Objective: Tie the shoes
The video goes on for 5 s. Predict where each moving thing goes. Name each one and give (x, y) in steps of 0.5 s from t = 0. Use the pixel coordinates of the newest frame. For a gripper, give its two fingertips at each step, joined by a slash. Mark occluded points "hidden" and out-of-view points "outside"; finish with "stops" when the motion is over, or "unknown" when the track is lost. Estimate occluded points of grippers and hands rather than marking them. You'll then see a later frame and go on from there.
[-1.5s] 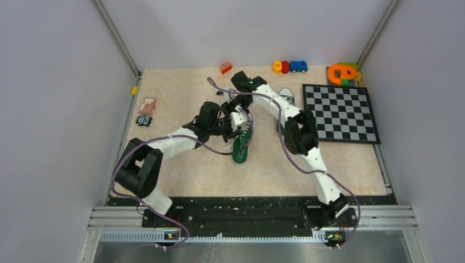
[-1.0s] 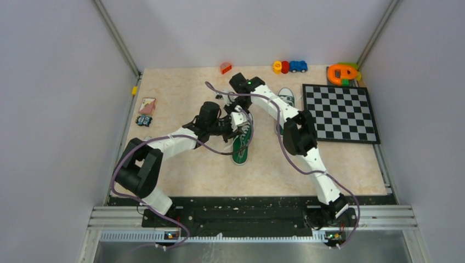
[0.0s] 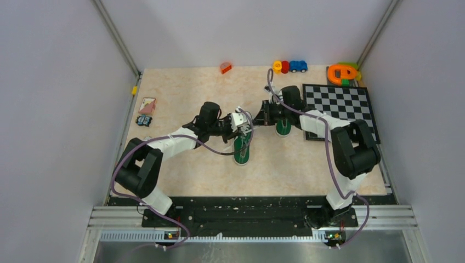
robot's right gripper: (251, 124)/(251, 124) (247, 117)/(247, 117) (246, 117)/(246, 117) (245, 121)/(246, 122) (251, 119)/(255, 119) (253, 123)/(259, 117) (252, 126)/(254, 117) (247, 130)/(246, 121) (248, 128)/(248, 126) (246, 122)/(246, 122) (246, 118)/(246, 118)

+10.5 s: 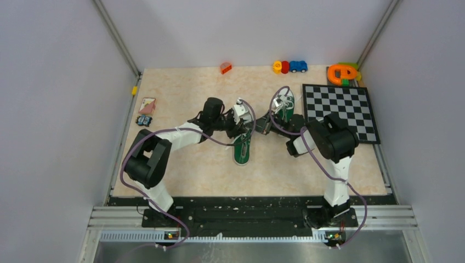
robot's left gripper: (246, 128)/(247, 131) (231, 118)/(240, 133) (218, 115)/(228, 120) (233, 121)/(237, 126) (238, 128)/(238, 128) (241, 130)/(241, 130) (243, 133)/(243, 133) (245, 131)/(245, 131) (244, 127)/(244, 127) (231, 123)/(235, 124) (238, 126)/(242, 130)

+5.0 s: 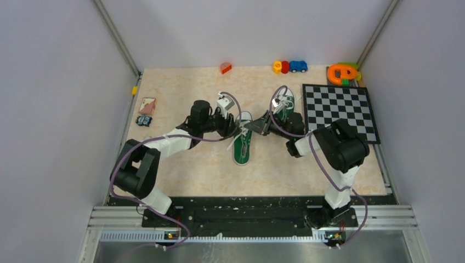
robot's left gripper: (238, 126)/(242, 130) (241, 129)/(243, 133) stops
robot's right gripper: (245, 125)/(245, 125) (245, 126)/(245, 126) (244, 126)/(244, 126) (243, 126)/(246, 126) (245, 122)/(248, 123) (247, 120)/(248, 121) (248, 119)/(250, 120) (249, 123)/(249, 123) (247, 126)/(252, 126) (253, 119)/(259, 122) (250, 115)/(255, 117)

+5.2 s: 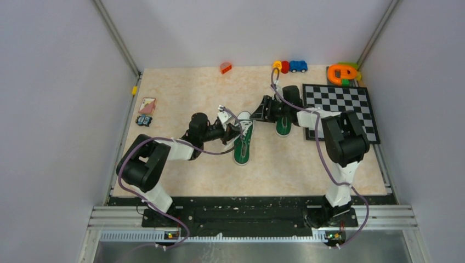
robot's right gripper: (250, 118)/(255, 120) (248, 123)/(251, 125) (250, 124)/(251, 124) (250, 133)/(252, 133) (252, 130)/(257, 131) (244, 109)/(249, 109) (240, 117)/(243, 115) (239, 125)/(242, 122) (239, 128)/(241, 126) (240, 128)/(241, 128) (243, 123)/(243, 123)

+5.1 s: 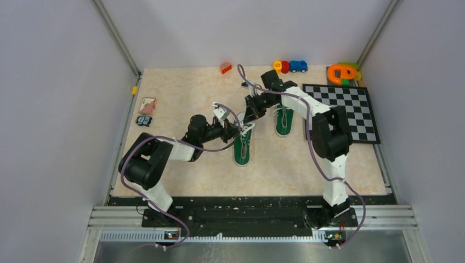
robot's right gripper: (244, 123)/(244, 123) (245, 128)/(245, 128) (241, 119)/(242, 119) (242, 121)/(242, 121) (243, 121)/(243, 121) (245, 114)/(249, 111) (240, 130)/(241, 125) (241, 129)/(242, 126) (240, 127)/(240, 127) (246, 118)/(246, 118) (248, 129)/(248, 129)

